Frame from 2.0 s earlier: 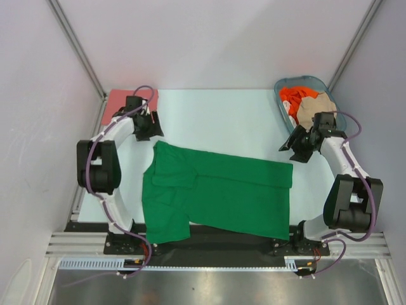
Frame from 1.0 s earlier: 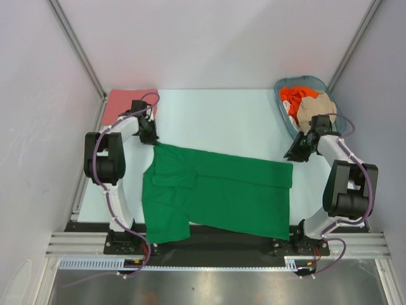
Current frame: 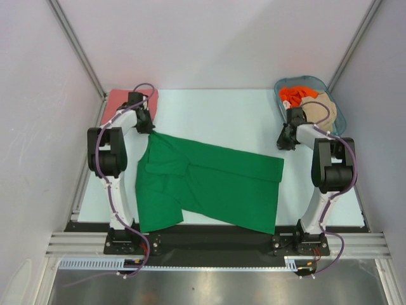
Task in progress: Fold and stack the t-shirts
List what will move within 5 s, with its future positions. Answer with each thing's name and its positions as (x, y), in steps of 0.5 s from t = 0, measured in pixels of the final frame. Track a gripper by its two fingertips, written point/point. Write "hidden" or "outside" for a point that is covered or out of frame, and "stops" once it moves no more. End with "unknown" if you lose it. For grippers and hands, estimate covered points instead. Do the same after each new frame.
green t-shirt: (206, 184) (202, 180) (203, 180) (205, 177) (209, 172) stops
robot's left gripper: (151, 132)/(151, 132) (149, 129)/(149, 129) (150, 129)/(150, 129) (153, 128)/(153, 128) (137, 124)/(149, 120) (132, 185)/(142, 179) (143, 204)/(148, 199) (145, 202)/(145, 202) (146, 196)/(146, 196) (147, 192)/(147, 192) (147, 191)/(147, 191)
robot's right gripper: (280, 148)/(281, 148) (277, 148)/(287, 153) (278, 158)/(279, 158) (286, 152)/(286, 152) (285, 142)/(299, 147) (255, 159)/(273, 162) (249, 173)/(267, 177) (265, 177)/(280, 185) (275, 210)/(282, 215) (279, 211)/(282, 214) (277, 215)/(280, 218)

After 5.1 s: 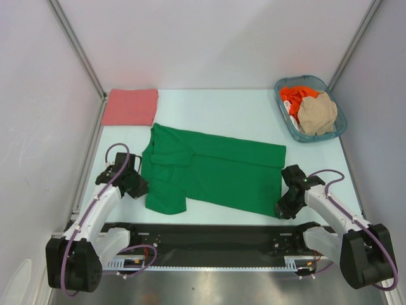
green t-shirt: (209, 172) (209, 171) (211, 165) (212, 159) stops
robot's left gripper: (147, 191)/(147, 191) (145, 187)/(145, 187) (145, 163)/(145, 163) (149, 143)/(149, 143) (152, 139)/(152, 139) (152, 141)/(152, 141) (153, 138)/(153, 138) (155, 136)/(155, 136) (157, 135)/(157, 135) (149, 132)/(157, 129) (149, 149)/(157, 146)
robot's right gripper: (278, 215)/(280, 217) (279, 215)/(279, 215) (282, 193)/(282, 193) (285, 180)/(285, 180) (283, 171)/(283, 171) (283, 169)/(283, 169) (283, 170)/(283, 170) (283, 169)/(283, 169) (282, 166)/(286, 169) (258, 143)/(274, 148) (195, 163)/(207, 166)

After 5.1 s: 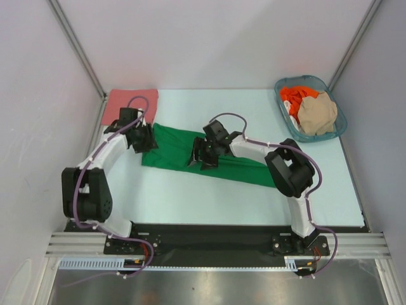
green t-shirt: (212, 157) (212, 157) (212, 157) (212, 157) (212, 157) (212, 157) (212, 157) (212, 157) (212, 157) (213, 162) (216, 175)
robot's left gripper: (149, 150)/(157, 147) (157, 152)/(162, 150) (174, 150)/(179, 148) (181, 150)/(185, 148) (181, 155)/(186, 152) (143, 155)/(148, 149) (145, 167)/(150, 160) (142, 166)/(147, 159) (142, 164)/(145, 160) (142, 153)/(142, 153) (153, 143)/(153, 143)
robot's right gripper: (189, 165)/(201, 168) (194, 161)/(196, 162) (198, 148)/(200, 149) (213, 151)/(220, 153) (239, 160)/(249, 163) (241, 168)/(257, 165) (248, 182)/(263, 177) (250, 184)/(261, 177) (252, 183)/(259, 178) (251, 187)/(251, 187) (231, 219)/(231, 219)

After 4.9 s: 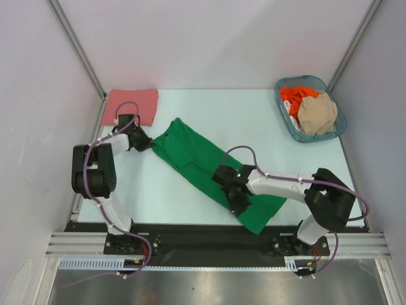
green t-shirt: (217, 175) (209, 180) (209, 180) (209, 180) (209, 180) (211, 173) (212, 156) stops
robot's left gripper: (153, 144)/(153, 144) (143, 139)/(150, 134) (135, 142)/(142, 136) (146, 151)/(150, 146) (150, 144)/(153, 141) (166, 122)/(166, 122) (188, 99)/(188, 99) (183, 99)/(188, 93) (163, 114)/(172, 110) (180, 191)/(189, 189) (185, 202)/(190, 201)
robot's right gripper: (236, 215)/(236, 215) (191, 211)/(205, 206) (190, 132)/(205, 129) (193, 133)/(201, 132) (195, 133)/(195, 133) (206, 125)/(206, 125) (230, 113)/(230, 113) (227, 108)/(235, 111) (237, 117)/(255, 119) (243, 172)/(257, 176) (241, 200)/(248, 203)

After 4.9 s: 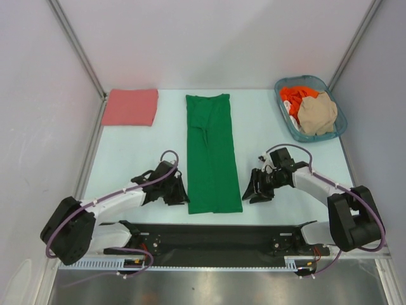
green t-shirt: (213, 156) (213, 156) (213, 156) (212, 156) (211, 159) (210, 158) (209, 142) (209, 137) stops
robot's left gripper: (184, 202)/(189, 201) (190, 203)/(196, 201) (189, 208)/(195, 206) (191, 208)/(192, 208) (187, 212)/(187, 212) (187, 203)/(187, 203) (189, 149)/(189, 149) (189, 138)/(189, 138) (190, 138)/(190, 138) (176, 128)/(183, 125) (200, 148)/(202, 148)
robot's right gripper: (242, 199)/(249, 202) (237, 204)/(244, 207) (237, 206)/(244, 208) (239, 208)/(241, 209) (241, 215)/(241, 215) (240, 203)/(240, 203) (234, 144)/(234, 144) (234, 138)/(234, 138) (234, 137)/(234, 137) (239, 135)/(246, 138) (217, 148)/(220, 148)

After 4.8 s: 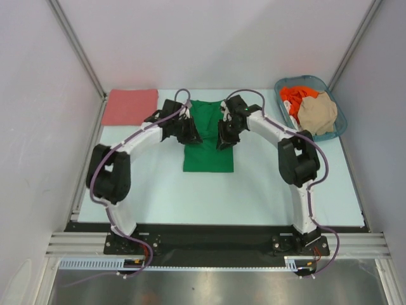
green t-shirt: (209, 136) (209, 136) (209, 135) (209, 135) (209, 135) (209, 135) (209, 135) (209, 135) (209, 136) (212, 152) (214, 168)
robot's left gripper: (199, 142)/(201, 142) (198, 137)/(201, 136) (183, 125)/(189, 124) (170, 159)/(181, 152) (183, 176)/(188, 168) (186, 175)/(189, 167) (186, 172)/(188, 166) (187, 171)/(188, 167) (188, 168)/(188, 168) (187, 182)/(187, 182) (186, 201)/(186, 201)
robot's right gripper: (218, 148)/(221, 149) (218, 140)/(222, 140) (231, 123)/(237, 124) (232, 155)/(242, 162) (229, 166)/(234, 174) (228, 165)/(232, 172) (228, 165)/(232, 171) (230, 165)/(232, 170) (231, 168)/(231, 168) (235, 186)/(235, 186) (236, 214)/(236, 214)

